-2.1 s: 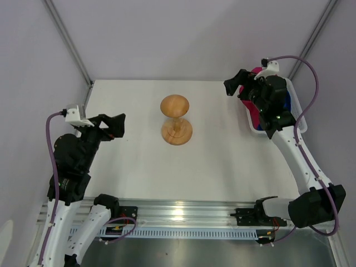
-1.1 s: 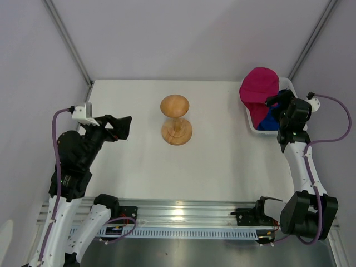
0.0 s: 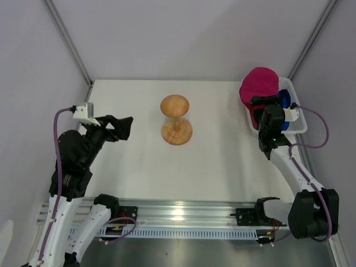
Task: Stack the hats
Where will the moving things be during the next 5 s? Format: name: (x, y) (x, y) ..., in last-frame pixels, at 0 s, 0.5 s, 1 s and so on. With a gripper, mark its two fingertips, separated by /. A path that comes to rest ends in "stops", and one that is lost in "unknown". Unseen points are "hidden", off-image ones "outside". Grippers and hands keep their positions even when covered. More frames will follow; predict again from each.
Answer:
pink baseball cap: (260, 86) (260, 86) (260, 86) (261, 80) (199, 51) (174, 87) (179, 113) (186, 115) (183, 117) (176, 119) (176, 119)
robot's left gripper: (112, 116)/(132, 117) (111, 116)/(131, 116) (109, 115)/(129, 115) (110, 116)/(130, 116) (110, 115)/(131, 116) (105, 116)/(126, 115) (103, 116)/(124, 115) (103, 116)/(124, 115) (104, 116)/(125, 115) (106, 115)/(127, 115) (109, 116)/(129, 115)
robot's right gripper: (255, 96)/(260, 111) (253, 98)/(259, 113) (260, 98)/(262, 106) (264, 89)/(264, 89) (220, 61)/(220, 61) (189, 95)/(189, 95) (200, 117)/(200, 117) (206, 123)/(206, 123) (205, 128)/(210, 132) (235, 102)/(251, 111) (260, 108)/(276, 119)

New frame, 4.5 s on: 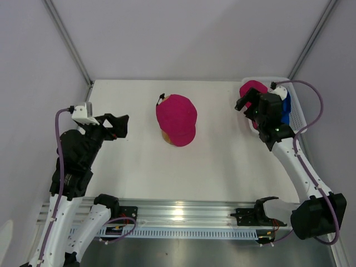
pink baseball cap: (254, 102) (257, 101) (260, 91) (240, 75) (173, 83) (170, 97) (178, 111) (181, 117) stops
robot's right gripper: (238, 101)/(255, 110) (260, 109)/(275, 119) (262, 113)/(262, 113) (257, 75)/(257, 75) (189, 95)/(189, 95) (190, 109)/(190, 109) (200, 118)/(200, 118) (203, 129)/(203, 129) (202, 132)/(203, 133) (223, 111)/(236, 118) (269, 91)/(283, 101)

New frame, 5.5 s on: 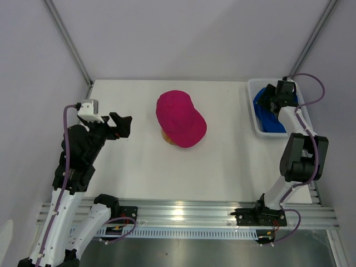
blue baseball cap: (276, 110) (276, 110) (274, 110) (271, 109) (268, 106) (267, 104) (269, 105) (265, 109) stops
robot's right gripper: (258, 102)/(269, 109) (256, 111)/(265, 116) (254, 113)/(262, 116) (259, 116)/(260, 116) (260, 114)/(261, 114) (262, 94)/(262, 94) (268, 110)/(268, 110) (264, 109)/(266, 111) (261, 106)/(262, 107) (258, 106)/(260, 108) (255, 110)/(262, 113)

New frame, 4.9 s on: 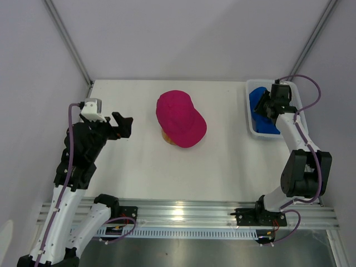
blue baseball cap: (265, 109) (265, 109) (265, 109) (268, 110) (269, 110) (267, 108) (262, 96) (241, 43) (219, 62) (166, 86) (169, 109)
blue baseball cap: (267, 113) (267, 113) (267, 113) (269, 113) (270, 112) (269, 113) (266, 108) (256, 87) (250, 103) stops
robot's right gripper: (255, 109)/(261, 112) (256, 111)/(262, 114) (259, 105)/(266, 108) (253, 112)/(256, 113) (251, 114)/(255, 116) (252, 118)/(253, 118) (254, 103)/(254, 103) (253, 62)/(253, 62) (230, 70)/(230, 70) (185, 89)/(185, 89) (187, 110)/(187, 110)

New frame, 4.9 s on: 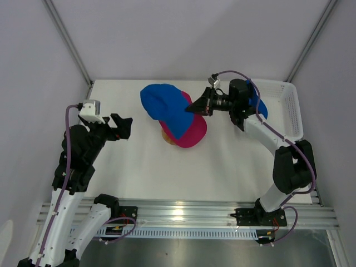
pink baseball cap: (181, 118) (191, 112) (198, 105) stops
blue baseball cap: (167, 109) (178, 107) (188, 103) (186, 109) (172, 140) (170, 147) (170, 147) (169, 146) (168, 144) (166, 142) (165, 143)
wooden hat stand: (176, 120) (182, 116) (189, 110) stops
robot's left gripper: (110, 117)/(131, 118) (110, 117)/(131, 118) (110, 117)/(131, 118) (111, 117)/(132, 118) (112, 117)/(132, 118) (119, 119)/(139, 117) (139, 148)/(156, 139) (150, 157)/(166, 147) (148, 156)/(163, 146) (143, 154)/(158, 143) (139, 155)/(153, 143)
robot's right gripper: (186, 110)/(186, 110) (195, 109)/(195, 109) (208, 106)/(209, 107) (211, 110)/(221, 116) (202, 126)/(214, 123) (191, 150)/(204, 139) (188, 158)/(202, 146) (187, 165)/(199, 152) (188, 163)/(196, 151) (183, 159)/(192, 144) (178, 157)/(185, 142)

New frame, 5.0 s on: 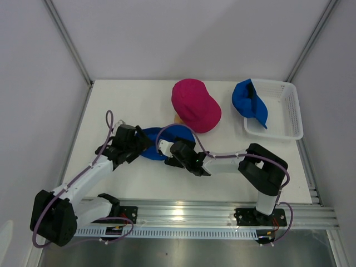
blue baseball cap: (165, 143) (155, 136) (167, 90) (187, 96) (191, 102) (170, 136) (162, 145) (162, 145) (162, 145) (165, 143) (155, 122)
robot's left gripper: (138, 154)/(152, 142) (127, 150)/(142, 138) (107, 138)/(124, 127) (109, 137)/(127, 128) (113, 135)/(130, 127) (116, 135)/(133, 127) (114, 141)/(130, 130) (109, 148)/(123, 135) stops
robot's right gripper: (179, 156)/(185, 142) (178, 150)/(178, 150) (181, 112)/(181, 112) (195, 110)/(195, 110) (209, 111)/(211, 115) (209, 121)/(217, 122) (182, 163)/(193, 150) (167, 183)/(172, 168) (168, 168)/(172, 159) (177, 163)/(178, 162) (174, 140)/(174, 140)

